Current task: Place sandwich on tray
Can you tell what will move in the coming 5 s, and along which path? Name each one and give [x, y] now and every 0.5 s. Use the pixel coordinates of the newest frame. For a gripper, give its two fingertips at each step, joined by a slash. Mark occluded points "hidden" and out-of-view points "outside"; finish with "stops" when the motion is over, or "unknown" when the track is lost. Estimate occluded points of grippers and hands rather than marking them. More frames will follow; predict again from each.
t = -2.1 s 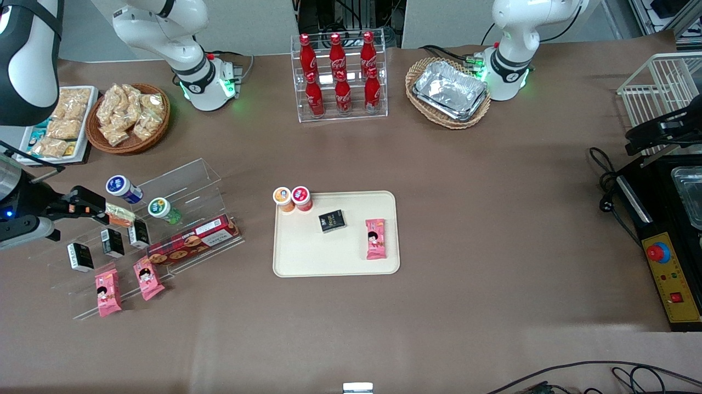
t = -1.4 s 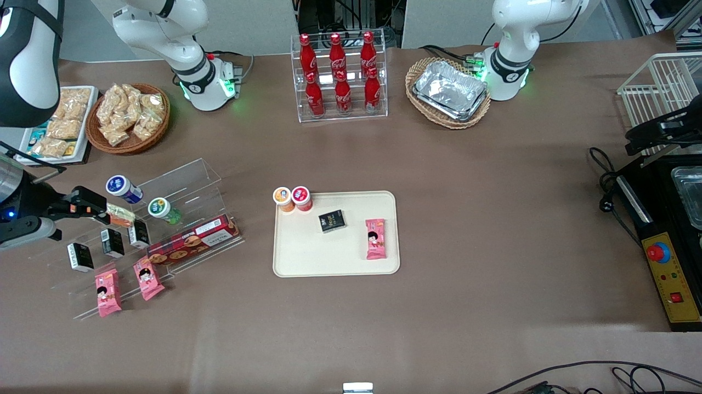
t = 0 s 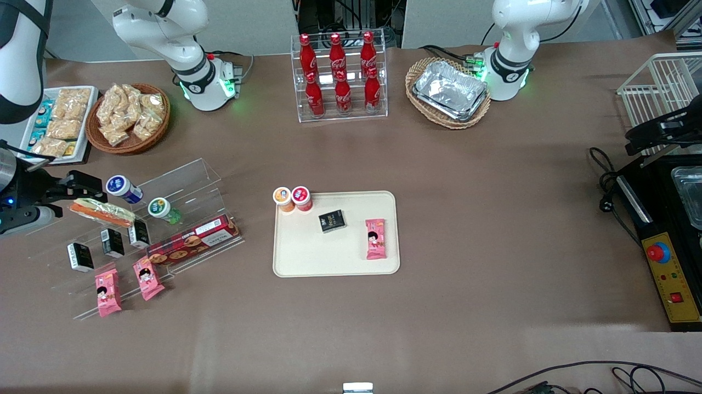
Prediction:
gripper: [64, 212]/[105, 199] [59, 208]/[101, 196] [56, 203]/[97, 187] [49, 211]/[81, 182] [32, 216]/[58, 184] [55, 227]/[74, 195] [71, 223]/[87, 193] [72, 222]/[88, 191] [67, 223]/[83, 192] [71, 218]/[86, 187] [80, 224]/[96, 194]

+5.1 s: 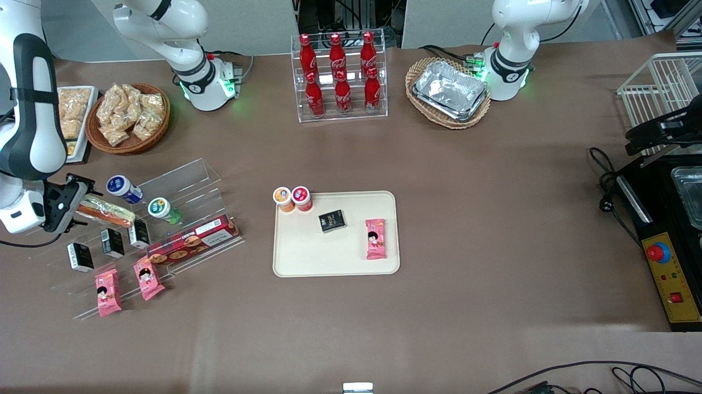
wrapped sandwich: [102, 210] [99, 215] [96, 213] [94, 208] [191, 210] [254, 235] [294, 252] [306, 257] stops
gripper: [84, 223]/[98, 196] [90, 218]/[96, 205] [70, 218]/[75, 208] [78, 210]/[84, 198] [172, 209]/[177, 198] [247, 233]/[250, 223] [283, 253]/[286, 244] [297, 260]/[300, 250] [290, 275]/[304, 248] [222, 274]/[247, 245] [123, 272]/[157, 246]

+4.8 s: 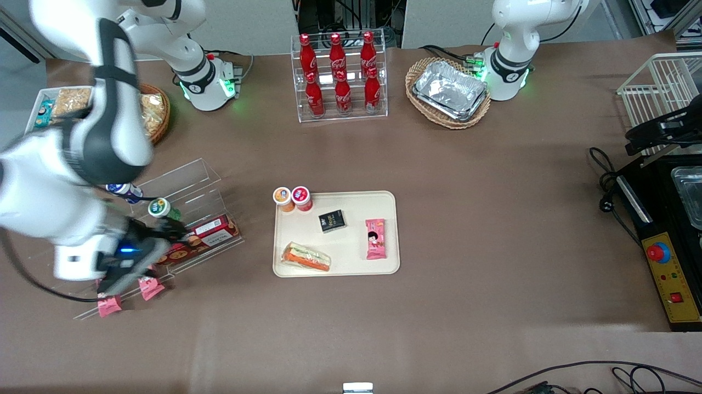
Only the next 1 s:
gripper: [155, 273]/[187, 246] [88, 258]/[131, 240] [90, 241]/[130, 231]

